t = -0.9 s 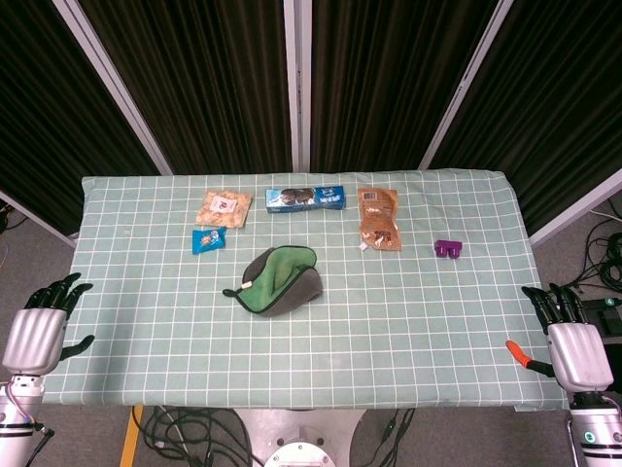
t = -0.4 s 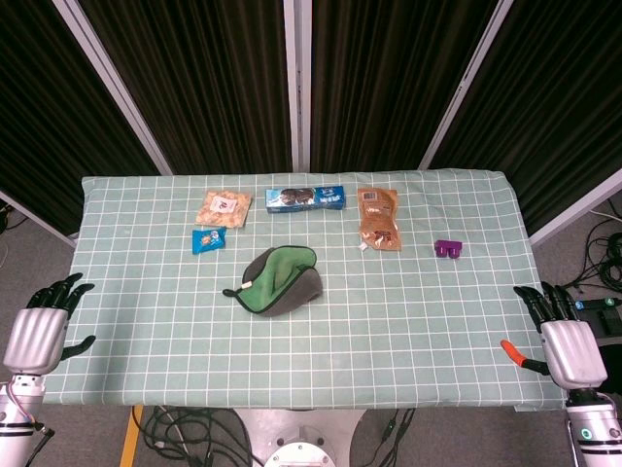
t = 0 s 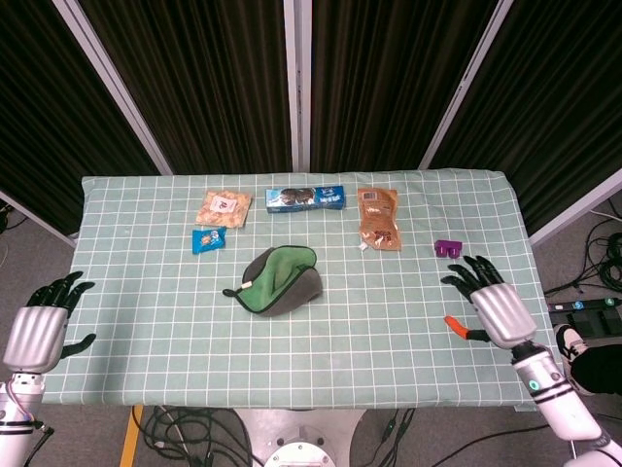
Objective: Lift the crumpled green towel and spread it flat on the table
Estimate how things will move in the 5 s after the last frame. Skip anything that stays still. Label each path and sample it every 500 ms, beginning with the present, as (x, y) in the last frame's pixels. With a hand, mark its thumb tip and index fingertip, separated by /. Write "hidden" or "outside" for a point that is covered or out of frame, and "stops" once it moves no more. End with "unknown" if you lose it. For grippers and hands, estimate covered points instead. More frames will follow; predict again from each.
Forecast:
green and grey towel: (278, 280) (278, 280) (278, 280) (279, 281) (281, 281) (286, 278) (295, 271) (305, 259) (291, 253) stops
left robot hand: (94, 336)/(94, 284) (90, 335)/(88, 283) (87, 334)/(85, 282) (83, 335)/(81, 283) (83, 335)/(80, 283) (90, 332)/(87, 280) (136, 314)/(135, 266) (190, 301)/(191, 254) (225, 293)/(228, 246) (249, 292)/(251, 256) (253, 282)/(250, 270)
right robot hand: (446, 318)/(441, 280) (358, 295)/(347, 267) (330, 288)/(317, 262) (314, 287)/(300, 263) (315, 287)/(303, 268) (324, 278)/(312, 262) (319, 258)/(309, 244) (312, 236)/(302, 222) (297, 229)/(288, 214) (293, 227)/(284, 212) (299, 229)/(291, 215)

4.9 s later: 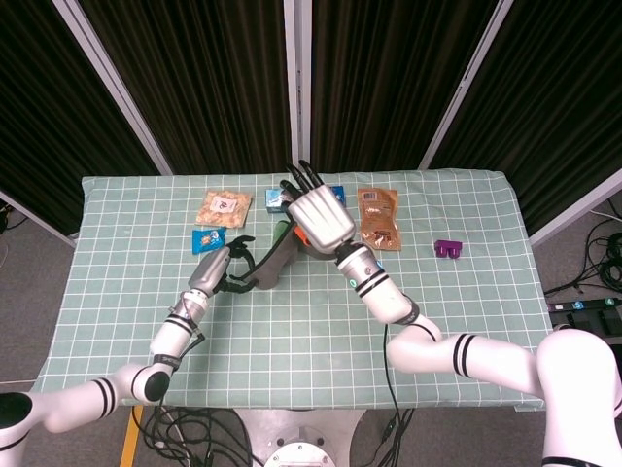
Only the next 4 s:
green and grey towel: (288, 251) (295, 249) (288, 235) (280, 237) (278, 264) (282, 286) (287, 297) stops
left robot hand: (256, 282)/(253, 269) (243, 281)/(241, 274) (227, 243)/(224, 236) (218, 245)/(216, 237) (228, 297)/(229, 287) (240, 336)/(242, 325) (240, 349)/(256, 319) (207, 329)/(222, 285) (140, 313)/(141, 265)
right robot hand: (295, 228)/(287, 213) (312, 233)/(306, 220) (321, 214)/(320, 202) (323, 225)/(322, 214) (328, 270)/(324, 258) (335, 308)/(328, 293) (338, 341)/(333, 303) (384, 325)/(377, 276) (456, 313)/(461, 257)

